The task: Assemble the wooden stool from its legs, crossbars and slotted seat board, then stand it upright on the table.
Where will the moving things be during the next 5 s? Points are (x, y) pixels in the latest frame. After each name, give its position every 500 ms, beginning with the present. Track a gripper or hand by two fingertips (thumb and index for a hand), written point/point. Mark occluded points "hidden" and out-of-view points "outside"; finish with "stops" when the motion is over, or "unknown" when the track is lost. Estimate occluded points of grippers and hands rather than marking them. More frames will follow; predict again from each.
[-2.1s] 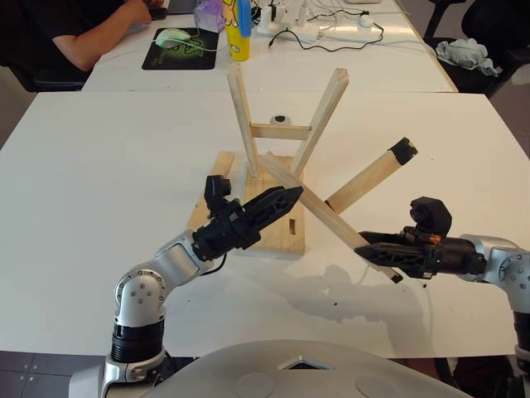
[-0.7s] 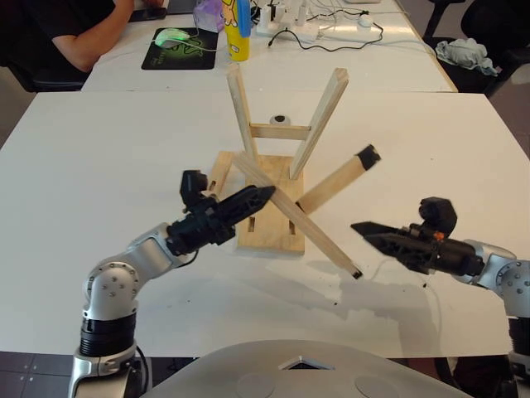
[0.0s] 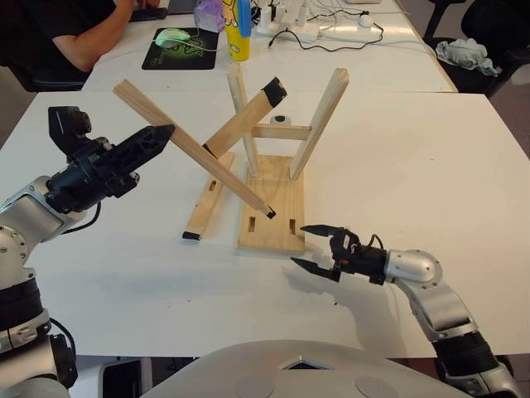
wooden seat board with two legs: (277, 170) (279, 161) (279, 157) (280, 153) (280, 153) (277, 153) (277, 155) stops
wooden leg with crossbar: (208, 140) (205, 144) (236, 148) (267, 153) (271, 166) (267, 170) (267, 175) (268, 180) (268, 184) (265, 183) (264, 181)
left gripper: (175, 127)/(157, 127) (174, 131)/(156, 129) (216, 143)/(197, 132) (258, 154)/(238, 135) (262, 168)/(245, 148) (255, 173)/(240, 151) (256, 182)/(241, 159) (257, 191)/(241, 166) (265, 171)/(248, 148) (298, 37)/(282, 25) (305, 2)/(290, 0)
right gripper: (290, 258)/(300, 228) (296, 241)/(306, 213) (292, 224)/(302, 205) (287, 206)/(297, 197) (292, 212)/(296, 210) (287, 212)/(290, 210) (283, 213)/(287, 211) (280, 215)/(283, 212) (277, 215)/(280, 213) (275, 213)/(279, 212) (274, 212)/(278, 210)
human hand on the left: (128, 0)/(136, 0) (128, 0)/(136, 0) (133, 0)/(140, 0) (137, 0)/(145, 0) (137, 0)/(145, 0) (136, 0)/(142, 3) (137, 2)/(144, 7) (138, 4)/(145, 11) (139, 5)/(146, 14) outside outside
human hand on the right: (147, 4)/(157, 7) (147, 4)/(157, 7) (148, 4)/(157, 7) (149, 4)/(157, 7) (149, 4)/(157, 7) (149, 5)/(157, 7) (150, 8)/(159, 12) (151, 11)/(160, 16) (152, 14)/(161, 19) outside outside

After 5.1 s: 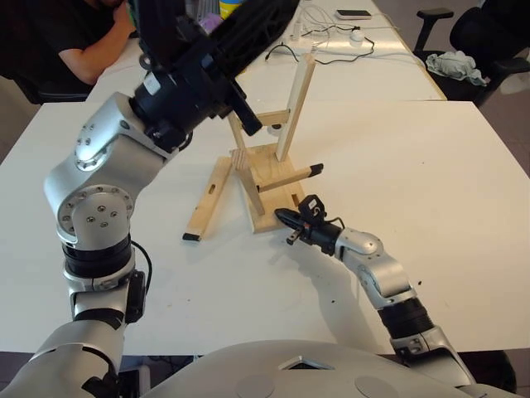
wooden seat board with two legs: (272, 154) (276, 153) (280, 152) (284, 151) (288, 151) stops
wooden leg with crossbar: (264, 181) (267, 177) (265, 174) (263, 172) (261, 170) (260, 170) (259, 170) stops
slotted wooden leg: (210, 195) (210, 195) (210, 195) (210, 195) (210, 195) (206, 192) (203, 189) (231, 124) (259, 59) (324, 126) (327, 161)
left gripper: (305, 0)/(290, 0) (293, 84)/(287, 81) (267, 117)/(261, 113) (241, 151)/(236, 145) (214, 184)/(210, 177) (210, 196)/(201, 192) (206, 207)/(192, 206) (227, 159)/(204, 140) (248, 110)/(216, 74) (265, 185)/(246, 151) (268, 212)/(252, 176)
right gripper: (274, 211)/(277, 210) (275, 210)/(278, 208) (274, 210)/(277, 208) (272, 210)/(275, 208) (271, 210)/(274, 208) (270, 209)/(273, 208) (269, 209)/(272, 207) (306, 164)/(301, 157) (342, 120)/(330, 107) (349, 131)/(346, 112) (351, 162)/(332, 139)
human hand on the right: outside (154, 16)/(163, 22) (155, 16)/(164, 22) (155, 16)/(164, 22) (156, 17)/(165, 22) (155, 17)/(164, 22) (154, 17)/(163, 22) (153, 10)/(162, 14) (152, 3)/(161, 7) stops

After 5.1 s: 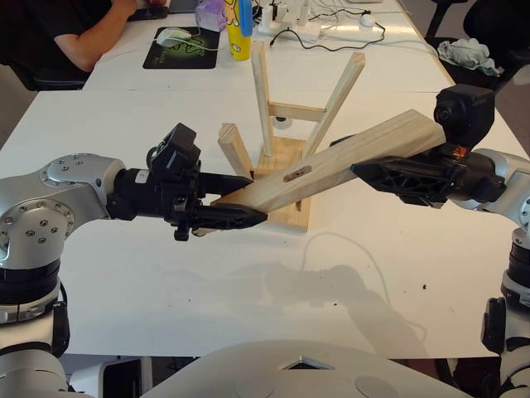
wooden seat board with two legs: (289, 150) (289, 150) (289, 150) (289, 150) (289, 150) (289, 150) (287, 150) (283, 151) (278, 149) (272, 146) (269, 147)
wooden leg with crossbar: (256, 167) (256, 167) (256, 167) (256, 167) (256, 167) (256, 167) (254, 167) (249, 167) (244, 164) (238, 160) (234, 161)
slotted wooden leg: (327, 167) (345, 179) (363, 190) (378, 190) (376, 174) (363, 169) (354, 170) (340, 169) (330, 166) (321, 161) (319, 162)
left gripper: (268, 217)/(253, 182) (270, 230)/(257, 199) (272, 243)/(261, 217) (276, 236)/(266, 218) (279, 210)/(270, 205) (278, 209)/(273, 208) (278, 210)/(273, 209) (275, 209)/(270, 208) (274, 210)/(269, 209) (272, 210)/(267, 209) (270, 210)/(265, 209)
right gripper: (351, 168)/(330, 144) (365, 179)/(354, 160) (379, 190)/(378, 176) (391, 189)/(395, 178) (387, 175)/(393, 163) (372, 171)/(380, 158) (360, 174)/(367, 156) (339, 176)/(343, 153) (328, 172)/(333, 149) (319, 166)/(327, 144) (317, 168)/(326, 146)
human hand on the left: (131, 0)/(137, 5) (131, 0)/(137, 5) (131, 0)/(137, 5) (131, 0)/(137, 5) (131, 0)/(138, 5) (132, 0)/(139, 5) (135, 0)/(142, 6) (138, 1)/(145, 10) (141, 7)/(148, 17) (143, 13)/(150, 24) (143, 14)/(151, 24)
human hand on the right: (152, 2)/(161, 5) (152, 2)/(161, 5) (152, 2)/(161, 5) (152, 2)/(161, 5) (152, 2)/(161, 5) (152, 2)/(161, 5) (151, 3)/(159, 7) (149, 5)/(156, 9) (149, 10)/(157, 15) (150, 15)/(158, 21) (151, 15)/(159, 21)

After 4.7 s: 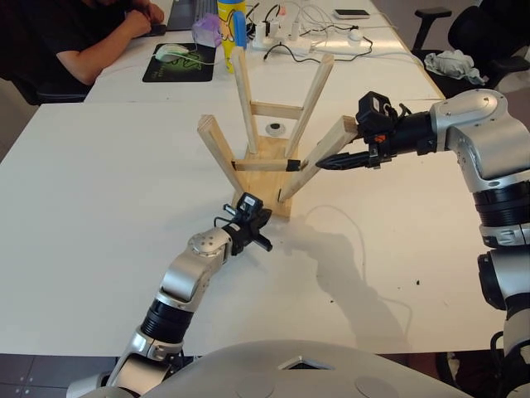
wooden seat board with two legs: (270, 145) (268, 149) (266, 152) (261, 153) (254, 153) (247, 153) (239, 149) (237, 147) stops
wooden leg with crossbar: (236, 158) (233, 164) (230, 169) (225, 171) (217, 171) (209, 171) (198, 166) (194, 163) (192, 161) (190, 158) (188, 158)
slotted wooden leg: (318, 159) (320, 164) (321, 169) (314, 169) (301, 167) (288, 164) (274, 160) (269, 158) (267, 157) stops
left gripper: (272, 211)/(267, 210) (268, 210)/(263, 209) (265, 209)/(260, 208) (261, 209)/(256, 208) (257, 209)/(252, 208) (253, 210)/(248, 209) (249, 206)/(245, 206) (249, 204)/(244, 204) (249, 203)/(244, 202) (249, 201)/(244, 201) (242, 202)/(238, 201)
right gripper: (316, 164)/(325, 143) (318, 171)/(327, 148) (320, 178)/(330, 154) (313, 178)/(322, 154) (299, 175)/(307, 151) (284, 171)/(291, 147) (270, 166)/(275, 142) (264, 164)/(269, 141) (260, 163)/(265, 142) (255, 163)/(261, 142) (253, 163)/(260, 142)

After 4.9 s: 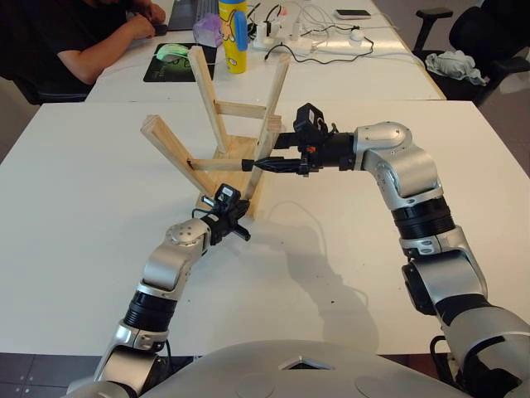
wooden seat board with two legs: (234, 144) (231, 141) (231, 140) (243, 145) (270, 147) (281, 150) (278, 150) (279, 149) (276, 148) stops
wooden leg with crossbar: (189, 158) (184, 155) (184, 155) (199, 164) (222, 170) (245, 172) (245, 172) (253, 172) (250, 172) (242, 170) (241, 170)
slotted wooden leg: (263, 156) (261, 154) (262, 154) (280, 161) (302, 157) (328, 168) (329, 167) (335, 162) (331, 162) (325, 163) (323, 163)
left gripper: (250, 201)/(245, 200) (192, 207)/(189, 205) (195, 195)/(191, 193) (208, 200)/(204, 198) (235, 209)/(231, 206) (241, 211)/(237, 208) (240, 213)/(236, 210) (215, 235)/(211, 232) (265, 228)/(261, 226) (278, 214)/(274, 212) (278, 211)/(273, 209)
right gripper: (253, 163)/(260, 142) (252, 161)/(259, 140) (252, 161)/(260, 139) (271, 170)/(279, 147) (273, 182)/(279, 155) (314, 193)/(324, 170) (308, 213)/(315, 201) (314, 213)/(317, 209) (307, 216)/(310, 212) (301, 215)/(304, 212) (344, 104)/(349, 100)
human hand on the left: (147, 19)/(155, 31) (145, 13)/(152, 23) (146, 9)/(153, 20) (152, 6)/(159, 17) (155, 1)/(160, 10) (160, 0)/(164, 8) stops
human hand on the right: (152, 17)/(161, 22) (150, 9)/(158, 14) (152, 5)/(160, 10) (156, 4)/(164, 8) (157, 2)/(164, 5) outside outside outside outside outside outside

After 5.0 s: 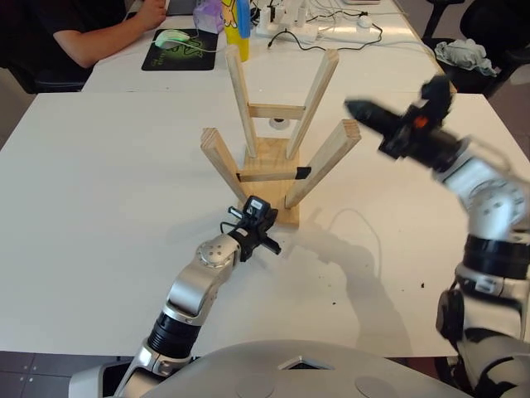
wooden seat board with two legs: (274, 148) (274, 148) (277, 149) (277, 148) (276, 146) (275, 145) (277, 145) (277, 144) (275, 142) (272, 137) (272, 137)
wooden leg with crossbar: (241, 170) (241, 170) (239, 167) (239, 167) (236, 165) (238, 161) (240, 160) (240, 160) (245, 159) (251, 157) (251, 157)
slotted wooden leg: (323, 163) (323, 163) (321, 167) (323, 167) (319, 164) (319, 164) (320, 162) (320, 161) (323, 154) (327, 142) (325, 142)
left gripper: (278, 211)/(273, 209) (279, 210)/(274, 208) (280, 209)/(275, 207) (279, 208)/(274, 206) (279, 208)/(274, 206) (279, 207)/(274, 206) (274, 215)/(270, 213) (252, 215)/(248, 213) (237, 210)/(233, 207) (233, 190)/(229, 189) (206, 146)/(202, 146)
right gripper: (344, 104)/(349, 100) outside (311, 40)/(317, 36) (311, 70)/(315, 66) outside (295, 65)/(300, 61) (349, 59)/(354, 56) (349, 129)/(354, 126) (310, 199)/(313, 196) (332, 172)/(336, 171) (383, 127)/(388, 126)

